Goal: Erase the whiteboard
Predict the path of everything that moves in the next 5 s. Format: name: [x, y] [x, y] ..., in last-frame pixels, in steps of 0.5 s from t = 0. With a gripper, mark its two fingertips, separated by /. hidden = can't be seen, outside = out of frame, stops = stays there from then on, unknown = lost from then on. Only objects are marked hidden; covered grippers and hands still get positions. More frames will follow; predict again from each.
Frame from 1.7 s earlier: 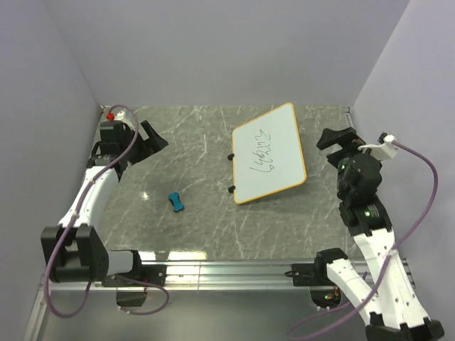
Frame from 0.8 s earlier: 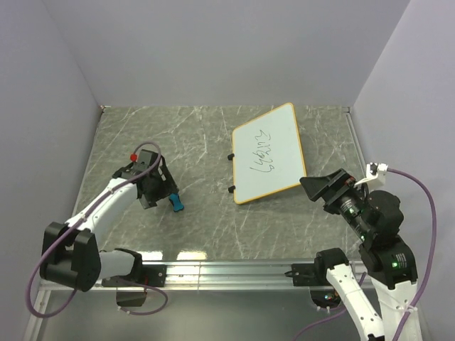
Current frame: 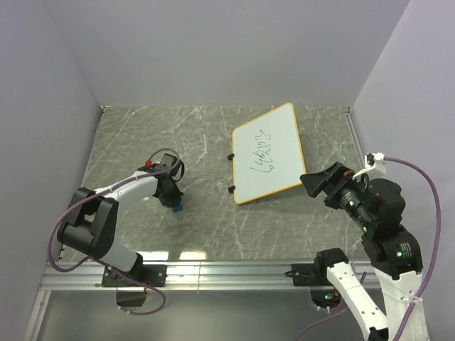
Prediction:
blue eraser: [175, 202] [188, 167] [219, 158] [245, 156] [268, 160] [259, 165] [257, 167] [280, 169] [242, 154] [270, 160] [264, 148]
robot's left gripper: [176, 205]/[178, 203] [186, 178]/[187, 178] [217, 156]/[218, 156] [241, 154]/[242, 154] [272, 162]/[272, 162] [266, 173]/[267, 173] [242, 169]/[243, 169] [279, 173]/[280, 173] [246, 157]/[246, 157] [265, 164]/[266, 165] [267, 154]/[267, 154]
robot's right gripper: [302, 176]/[321, 185] [286, 145]/[306, 156] [294, 120]/[311, 132] [286, 129]/[293, 134] [287, 129]/[288, 129] [287, 129]/[288, 130] [290, 132]/[291, 132] [290, 134]/[291, 134] [290, 135]/[291, 135] [289, 136]/[290, 136] [289, 139]/[290, 140]

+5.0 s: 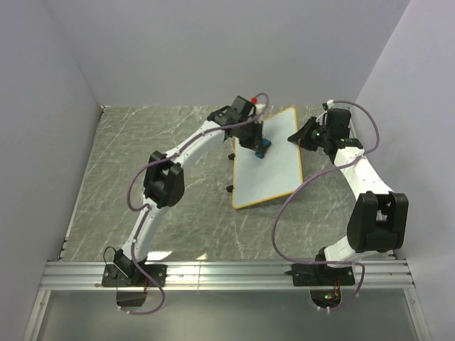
blue eraser: [263, 148] [262, 148] [258, 141] [251, 136] [264, 139] [266, 134] [256, 130] [255, 130] [251, 132] [197, 155] [168, 171]
yellow-framed whiteboard: [267, 160] [266, 159] [266, 159] [264, 159] [264, 159] [264, 160] [263, 161] [261, 161] [255, 161] [252, 161] [251, 161]
robot's left gripper: [263, 152]/[264, 152] [245, 153]/[245, 153] [272, 144]/[272, 144] [244, 139]/[244, 139] [275, 145]/[276, 145] [265, 134]/[265, 134] [255, 134]/[256, 134] [263, 133]/[264, 133] [251, 134]/[251, 134] [175, 152]/[176, 152] [170, 170]/[170, 170]
robot's right gripper: [289, 139]/[290, 140] [287, 138]/[288, 138] [287, 139]/[288, 139] [285, 139]/[287, 140] [286, 140]/[287, 141] [286, 141]/[288, 142] [286, 143]/[288, 144] [285, 144]/[287, 145] [277, 142]/[279, 143] [266, 152]/[274, 155] [264, 148]/[282, 154]

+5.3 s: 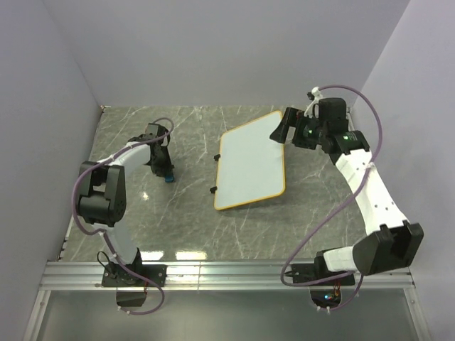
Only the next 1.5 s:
blue eraser: [168, 174] [178, 177] stops
robot's left gripper: [169, 176]/[172, 175] [161, 183]/[181, 175] [161, 170]/[183, 161] [172, 176]/[191, 170]
robot's right gripper: [272, 136]/[293, 140] [283, 149]/[304, 153] [285, 175]/[303, 178] [288, 205]/[304, 207]

